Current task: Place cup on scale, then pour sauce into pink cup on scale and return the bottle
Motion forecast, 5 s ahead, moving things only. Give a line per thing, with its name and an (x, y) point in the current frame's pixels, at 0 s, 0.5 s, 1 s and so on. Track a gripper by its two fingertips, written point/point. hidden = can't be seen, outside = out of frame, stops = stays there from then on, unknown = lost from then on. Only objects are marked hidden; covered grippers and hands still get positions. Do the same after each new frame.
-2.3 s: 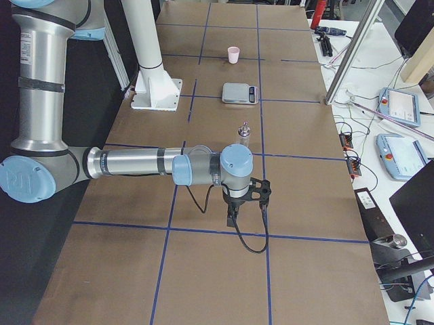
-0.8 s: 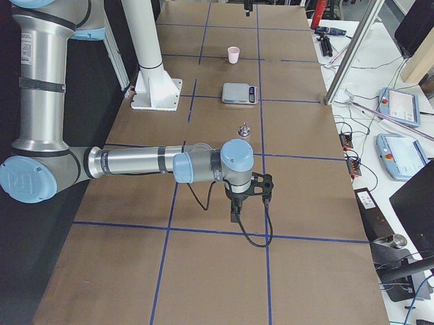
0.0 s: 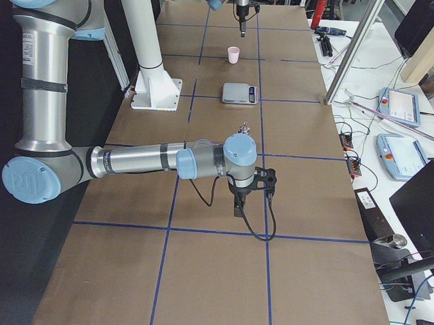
pink cup: (233, 55) (233, 55) (233, 55) (233, 55) (233, 55) (233, 55) (232, 52) (234, 52) (238, 53) (240, 65) (240, 77)
robot's left gripper: (242, 32)/(243, 38) (235, 42)/(237, 49) (234, 44)/(236, 51) (233, 45)/(236, 52) (232, 47)/(234, 53) (233, 50)/(234, 53) (233, 50)/(233, 50) (233, 46)/(233, 46) (239, 49)/(239, 49) (242, 64)/(243, 64) (238, 76)/(238, 76)
robot's right gripper: (242, 190)/(240, 213) (242, 187)/(240, 210) (243, 187)/(239, 210) (243, 187)/(239, 210) (244, 186)/(240, 209) (244, 186)/(241, 209) (244, 186)/(241, 208) (243, 184)/(240, 207) (242, 183)/(240, 206) stops

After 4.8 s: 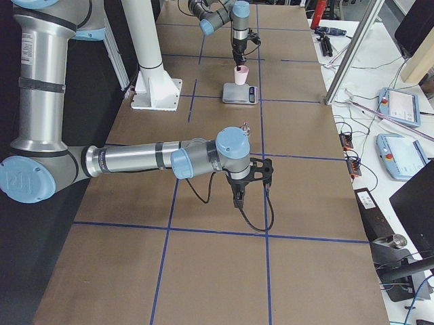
pink cup: (241, 75) (240, 79) (239, 83) stops
robot's left gripper: (240, 71)/(240, 71) (238, 78)/(238, 78) (237, 78)/(239, 80) (236, 65)/(241, 72) (239, 55)/(243, 61) (246, 37)/(248, 44) (252, 17)/(252, 25) (257, 5)/(255, 14) (259, 5)/(256, 13) outside/(257, 6) outside/(257, 4)
robot's right gripper: (243, 180)/(241, 203) (242, 181)/(240, 204) (242, 179)/(241, 202) (242, 164)/(242, 186) (241, 136)/(237, 156) (230, 114)/(226, 131) (222, 108)/(219, 124) (220, 111)/(219, 126) (224, 125)/(224, 140) (226, 131)/(226, 145) (229, 133)/(229, 147)

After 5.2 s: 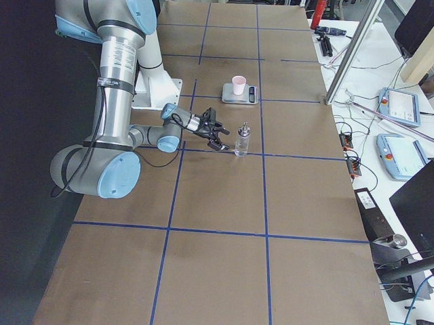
clear glass sauce bottle with metal spout: (242, 141) (242, 141) (242, 141) (242, 141) (242, 141) (242, 140) (246, 128) (249, 117) (254, 106) (256, 96) (253, 91)
robot's left gripper: outside/(258, 2) outside/(257, 2) outside/(258, 3) outside/(258, 3) outside/(259, 3) outside/(259, 2) outside/(259, 2) outside/(259, 2) outside outside outside
robot's right gripper: (229, 134)/(229, 148) (231, 132)/(232, 146) (236, 133)/(237, 146) (243, 133)/(244, 145) (246, 135)/(247, 147) (247, 137)/(247, 148) (251, 129)/(253, 138) (253, 116)/(256, 124) (257, 107)/(261, 111) (260, 97)/(265, 98) (257, 96)/(262, 93)

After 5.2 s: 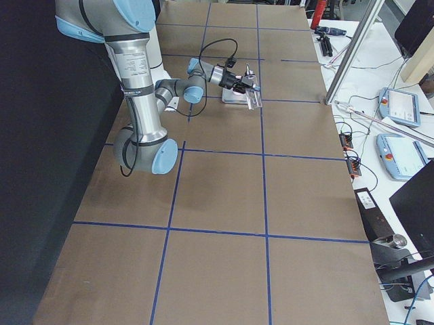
robot's right gripper: (256, 94)/(260, 90) (251, 95)/(255, 90) (252, 96)/(255, 90) (253, 95)/(256, 86) (253, 94)/(256, 84) (254, 93)/(256, 82) stops

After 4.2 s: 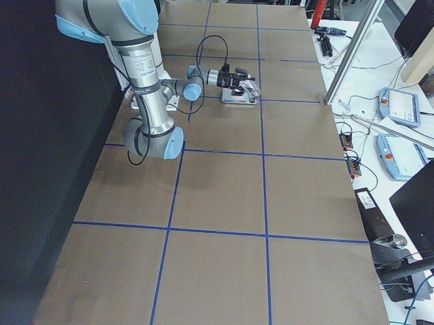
clear glass sauce bottle with metal spout: (250, 89) (249, 88) (248, 88) (246, 87) (245, 86) (243, 86) (242, 87) (241, 88) (242, 108) (243, 125) (242, 130)
robot's right gripper: (253, 91)/(255, 80) (252, 91)/(254, 80) (251, 91)/(254, 80) (250, 90)/(252, 80) (248, 90)/(251, 82) (247, 84)/(250, 81) (244, 82)/(247, 84) (246, 87)/(247, 94) (247, 108)/(246, 117) (249, 125)/(246, 133) (247, 132)/(244, 140)

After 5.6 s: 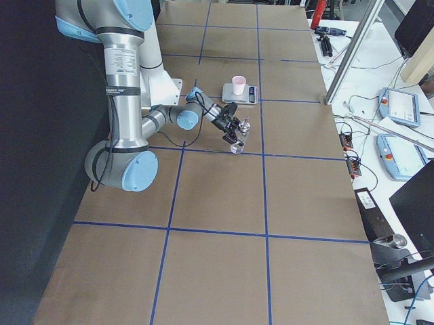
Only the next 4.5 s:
robot's right gripper: (247, 137)/(243, 146) (247, 138)/(243, 146) (246, 139)/(243, 147) (246, 141)/(242, 149) (245, 140)/(241, 149) (245, 137)/(240, 149) (244, 135)/(239, 147) (239, 134)/(233, 147) (230, 131)/(224, 144) (218, 115)/(212, 126)

